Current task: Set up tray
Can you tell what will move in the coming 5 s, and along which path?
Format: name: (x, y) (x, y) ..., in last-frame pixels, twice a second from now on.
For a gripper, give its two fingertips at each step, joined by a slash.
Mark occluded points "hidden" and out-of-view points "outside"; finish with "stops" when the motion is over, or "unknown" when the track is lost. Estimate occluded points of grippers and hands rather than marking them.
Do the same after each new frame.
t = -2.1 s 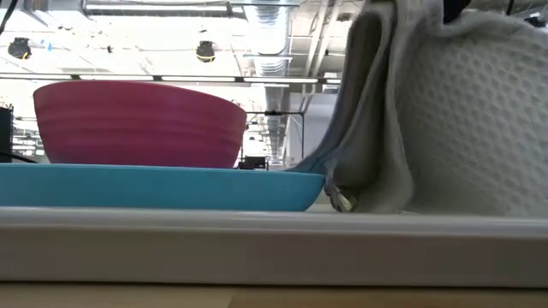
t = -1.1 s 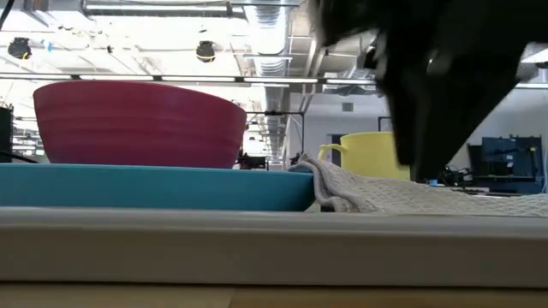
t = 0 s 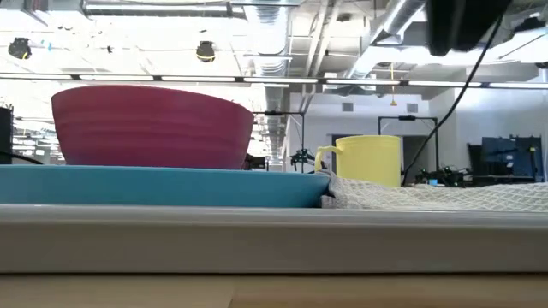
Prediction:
spoon with mint handle: hidden hidden hidden hidden hidden hidden hidden hidden hidden (498, 166) (462, 120)
robot's left gripper: outside outside (50, 75)/(56, 71) (34, 111)/(42, 108) (47, 132)/(58, 131) (55, 136)/(63, 136) (58, 135)/(64, 135) (60, 135)/(65, 135) (57, 136)/(63, 136) (54, 137)/(60, 137) (60, 136)/(66, 135)
robot's right gripper: (457, 60)/(438, 64) outside (510, 98)/(510, 101) (508, 143)/(516, 145) (508, 164)/(520, 163) (508, 191)/(528, 190) (491, 207)/(512, 207) (489, 214)/(498, 213) (509, 206)/(515, 206) (498, 168)/(504, 169) (421, 127)/(426, 132)

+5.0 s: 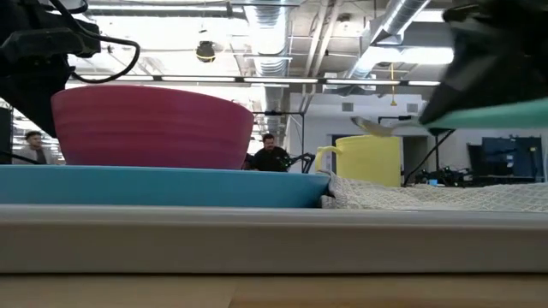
spoon with mint handle: (462, 120) (402, 148) (408, 179) (409, 198) stops
robot's left gripper: (60, 136)/(66, 135) (74, 131)/(80, 130) (74, 131)/(79, 131) (72, 132)/(78, 131) (62, 135)/(68, 134) (39, 141)/(48, 140) (36, 142)/(46, 140) (36, 142)/(47, 140) (38, 141)/(49, 140) (50, 138)/(59, 137) (53, 138)/(61, 137)
robot's right gripper: (421, 127)/(426, 132) (353, 148)/(359, 153) (368, 173)/(377, 175) (359, 196)/(379, 198) (352, 123)/(377, 122) (352, 47)/(363, 44) (412, 37)/(417, 35) (438, 126)/(440, 122) (407, 108)/(409, 109) (425, 156)/(435, 156) (439, 188)/(449, 189)

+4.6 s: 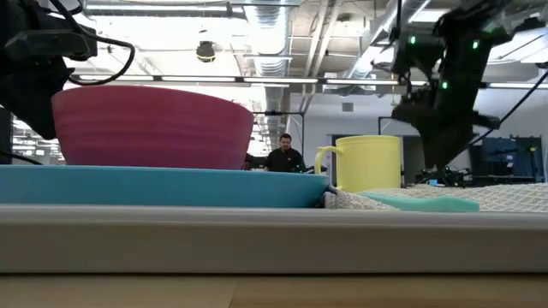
robot's right gripper: (428, 167)/(437, 167) (431, 189)/(442, 191) (433, 201)/(444, 205) (423, 194)/(434, 199) (425, 194)/(437, 201) (420, 191)/(428, 196) (427, 191)/(432, 194) (459, 170)/(467, 174) (436, 176)/(450, 185) (439, 185)/(454, 194) (424, 192)/(438, 201)

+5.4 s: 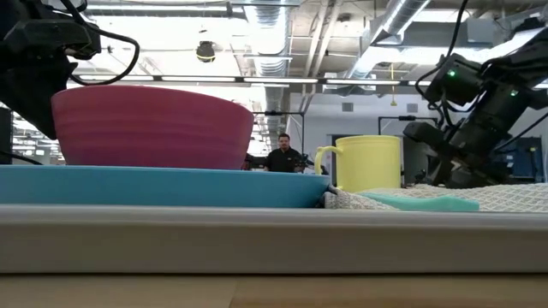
white waffle cloth: (438, 198) (438, 198) (438, 198) (438, 198) (438, 198) (437, 198) (427, 199) (425, 199) (432, 199) stops
spoon with mint handle: (409, 201) (409, 201) (409, 201) (409, 201) (409, 201) (408, 202) (385, 200) (359, 199) (380, 199) stops
iridescent metal fork: hidden hidden (412, 135) (398, 72) (423, 87) (469, 145) (420, 148) (387, 139) (415, 123) (404, 102) (425, 160)
robot's left gripper: (59, 137)/(67, 135) (58, 137)/(66, 135) (58, 137)/(66, 135) (59, 137)/(67, 134) (61, 137)/(69, 133) (63, 136)/(71, 132) (64, 136)/(73, 131) (69, 134)/(78, 130) stops
robot's right gripper: (421, 200)/(432, 206) (419, 197)/(421, 198) (413, 143)/(413, 143) (420, 49)/(420, 49) (470, 26)/(470, 26) (463, 91)/(463, 91) (417, 91)/(417, 91) (385, 71)/(385, 71) (411, 71)/(411, 71) (413, 45)/(413, 45) (407, 124)/(407, 124)

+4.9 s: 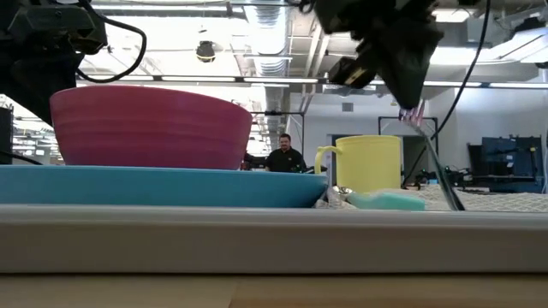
white waffle cloth: (432, 199) (428, 199) (428, 199) (428, 199) (428, 199) (428, 199) (428, 199) (428, 199) (440, 199) (445, 199) (445, 199)
spoon with mint handle: (380, 199) (373, 199) (373, 199) (373, 199) (373, 199) (373, 199) (373, 199) (373, 199) (390, 200) (396, 200) (396, 200)
iridescent metal fork: (433, 156) (404, 173) (408, 196) (408, 196) (408, 196) (408, 196) (408, 196) (408, 196) (424, 197) (430, 197) (430, 197)
knife with mint and white handle: hidden hidden hidden hidden hidden hidden hidden hidden (27, 62) (96, 63) (211, 65)
blue plate: (159, 187) (159, 187) (159, 187) (159, 187) (159, 187) (159, 187) (159, 187) (159, 187) (176, 187) (182, 187) (182, 187)
pink bowl: (151, 136) (151, 136) (151, 136) (151, 136) (151, 136) (151, 136) (151, 136) (151, 136) (171, 138) (180, 139) (180, 139)
yellow mug: (364, 169) (364, 169) (364, 169) (364, 169) (364, 169) (364, 169) (364, 169) (364, 169) (379, 169) (385, 169) (385, 169)
robot's left gripper: (73, 133)/(80, 129) (73, 133)/(80, 129) (73, 133)/(80, 129) (2, 147)/(9, 145) (2, 195)/(13, 192) outside/(10, 194) outside outside (18, 138)/(19, 138) (133, 13)/(134, 11) (249, 8)/(251, 5)
robot's right gripper: (409, 109)/(409, 109) (381, 138)/(375, 140) (375, 130)/(361, 137) (348, 45)/(341, 58) (382, 32)/(372, 45) (384, 31)/(373, 44) (382, 33)/(372, 45) outside/(396, 15) outside outside outside

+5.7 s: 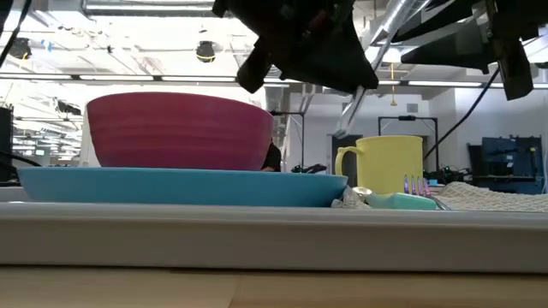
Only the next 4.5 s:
knife with mint and white handle: (371, 68) (368, 68) (366, 67) (363, 67) (391, 79) (418, 91) (472, 83) (526, 78) (509, 134) (492, 169)
robot's left gripper: (367, 81)/(370, 80) (356, 79)/(360, 78) (355, 79)/(359, 77) (355, 81)/(359, 79) (353, 82)/(357, 80) (362, 91)/(376, 84) (310, 1)/outside outside outside outside
robot's right gripper: (391, 42)/(399, 59) (416, 29)/(422, 50) (388, 31)/(396, 49) (369, 38)/(378, 53) (367, 48)/(370, 51) (370, 53)/(370, 53) outside (481, 88)/(481, 88) (440, 135)/(440, 135) (458, 159)/(464, 170)

